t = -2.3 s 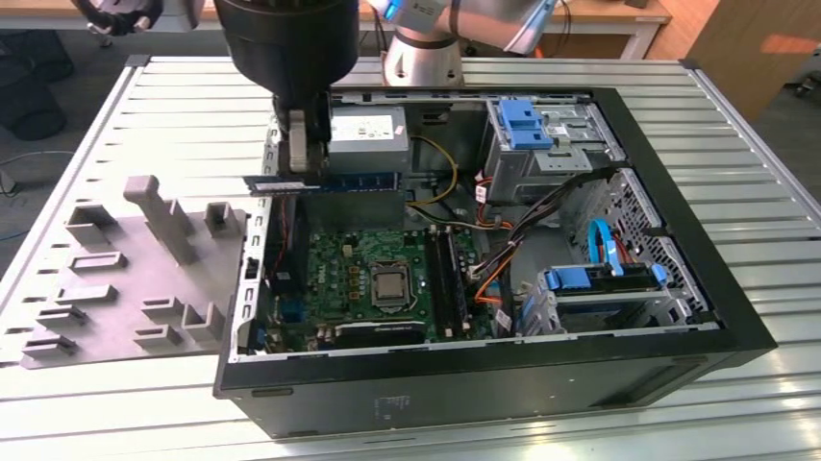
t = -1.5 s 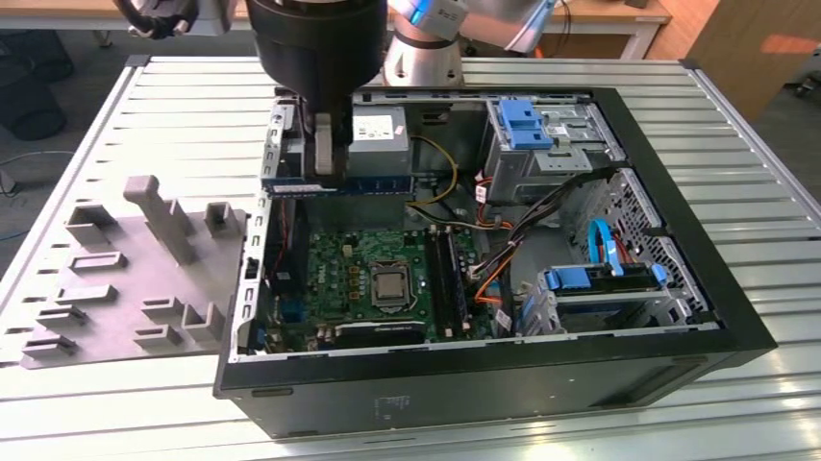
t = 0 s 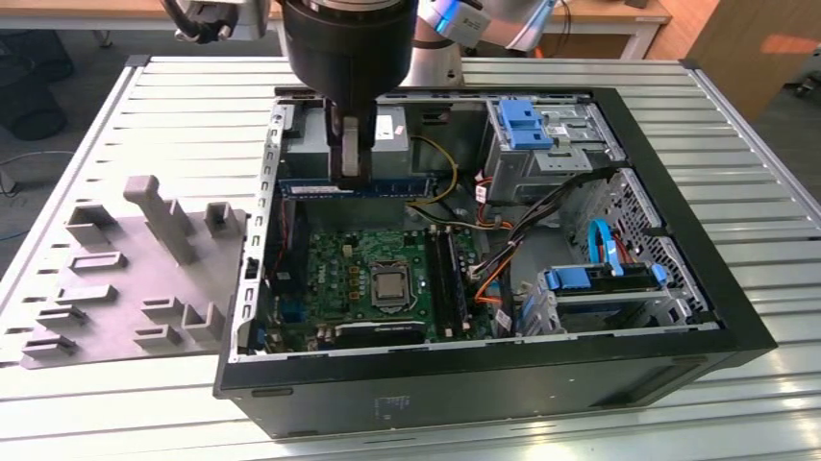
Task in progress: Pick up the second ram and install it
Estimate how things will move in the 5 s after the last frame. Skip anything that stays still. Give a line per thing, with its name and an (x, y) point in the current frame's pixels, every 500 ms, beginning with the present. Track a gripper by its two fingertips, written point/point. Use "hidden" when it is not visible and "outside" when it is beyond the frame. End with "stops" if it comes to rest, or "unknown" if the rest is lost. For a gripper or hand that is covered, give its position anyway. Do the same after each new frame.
blue RAM stick: (354, 188) (360, 188) (369, 191) (384, 194) (396, 196) (402, 198) (407, 201) (411, 204) (416, 207) stops
gripper: (351, 189)/(351, 190) (358, 189)/(358, 191) (365, 192)/(365, 193) (382, 193)/(382, 195) (395, 196)/(395, 197) (402, 200)/(402, 201) (408, 203)/(408, 204) (411, 206)/(411, 207) stops

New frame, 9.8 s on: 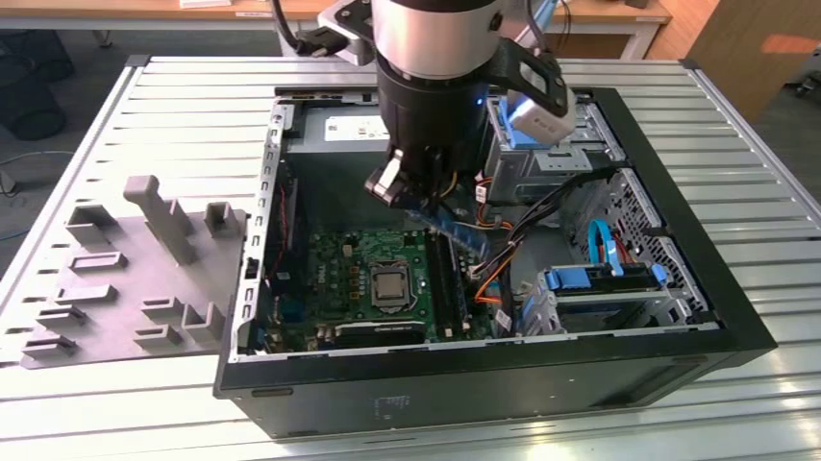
blue RAM stick: (431, 220) (432, 223) (433, 225) (435, 228) (436, 230) (437, 232) stops
gripper: (428, 212)/(427, 213) (430, 213)/(429, 214) (431, 215)/(430, 216) (433, 217)/(431, 218) (434, 218)/(433, 219) (436, 220)/(434, 221) (437, 222)/(435, 223) (438, 224)/(436, 225) (439, 226)/(437, 226) (438, 226)/(437, 226) (431, 227)/(430, 227)

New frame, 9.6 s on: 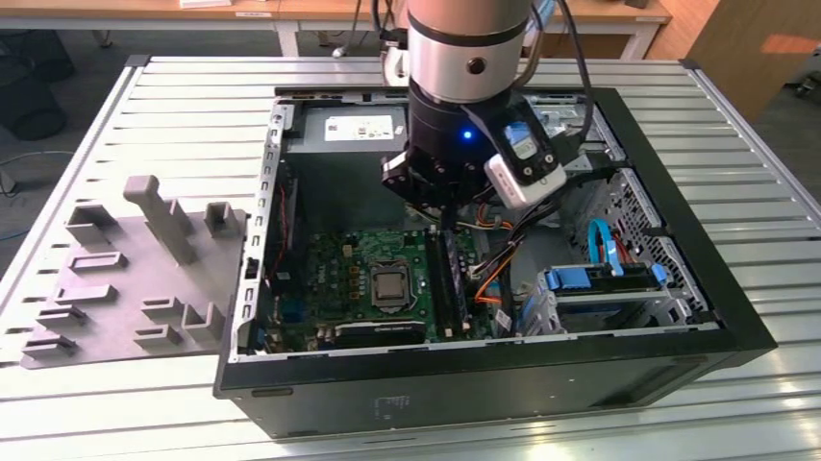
blue RAM stick: (450, 248) (449, 253) (448, 258) (448, 262) (447, 267) (446, 268) (446, 268) (446, 270) stops
gripper: (450, 226)/(448, 226) (449, 229)/(447, 229) (448, 232)/(447, 233) (447, 237)/(446, 237) (447, 241)/(445, 241) (447, 242)/(445, 242) (446, 243)/(445, 243) (446, 245)/(445, 245) stops

